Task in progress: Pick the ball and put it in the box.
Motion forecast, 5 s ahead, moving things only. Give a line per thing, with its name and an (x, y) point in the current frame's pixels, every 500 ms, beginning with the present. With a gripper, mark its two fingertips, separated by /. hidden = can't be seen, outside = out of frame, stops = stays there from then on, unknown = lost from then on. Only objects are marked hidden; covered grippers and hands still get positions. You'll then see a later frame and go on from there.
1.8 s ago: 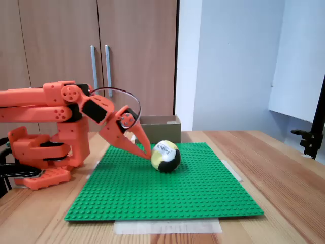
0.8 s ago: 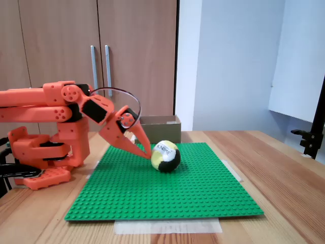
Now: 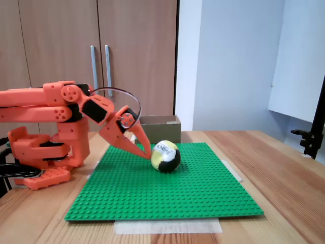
gripper: (147, 167)/(147, 167) (147, 167)/(147, 167) (147, 167)/(147, 167) (147, 162)/(147, 162) (149, 147)/(149, 147) (153, 136)/(154, 136) (161, 138)/(166, 137) (153, 149)/(178, 147) (153, 153)/(183, 154) (151, 160)/(177, 161) (155, 161)/(178, 161)

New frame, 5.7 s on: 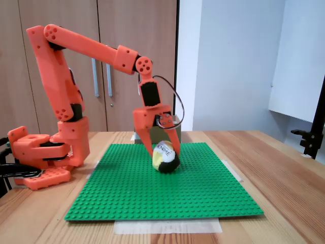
yellow, white and black ball: (166, 157) (170, 145) (174, 132) (175, 120) (169, 111) (163, 101) (158, 96) (158, 107) (157, 118) (158, 118) (158, 122)
gripper: (159, 161)/(178, 159) (161, 158)/(165, 158) (169, 148)/(173, 148) (179, 116)/(182, 115) (170, 92)/(172, 90) (159, 86)/(160, 85) (159, 97)/(161, 96) (158, 113)/(159, 112) (157, 120)/(158, 119) (157, 119)/(160, 117) (157, 117)/(162, 112)

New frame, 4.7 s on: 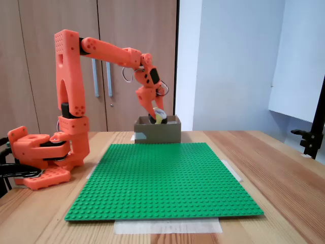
yellow, white and black ball: (158, 118) (159, 125) (159, 129) stops
gripper: (157, 118)/(161, 115) (156, 114)/(163, 109) (153, 101)/(159, 96) (158, 89)/(160, 86) (167, 77)/(167, 77) (167, 84)/(167, 84) (163, 101)/(163, 101) (160, 121)/(160, 121) (151, 137)/(151, 137) (149, 146)/(149, 146) (144, 158)/(144, 158)

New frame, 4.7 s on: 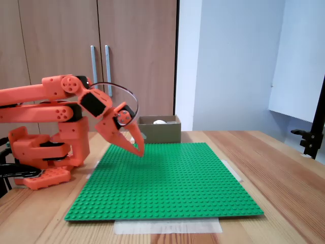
gripper: (147, 151)/(147, 151) (142, 162)/(142, 162) (140, 165)/(140, 165) (139, 168)/(139, 168) stops

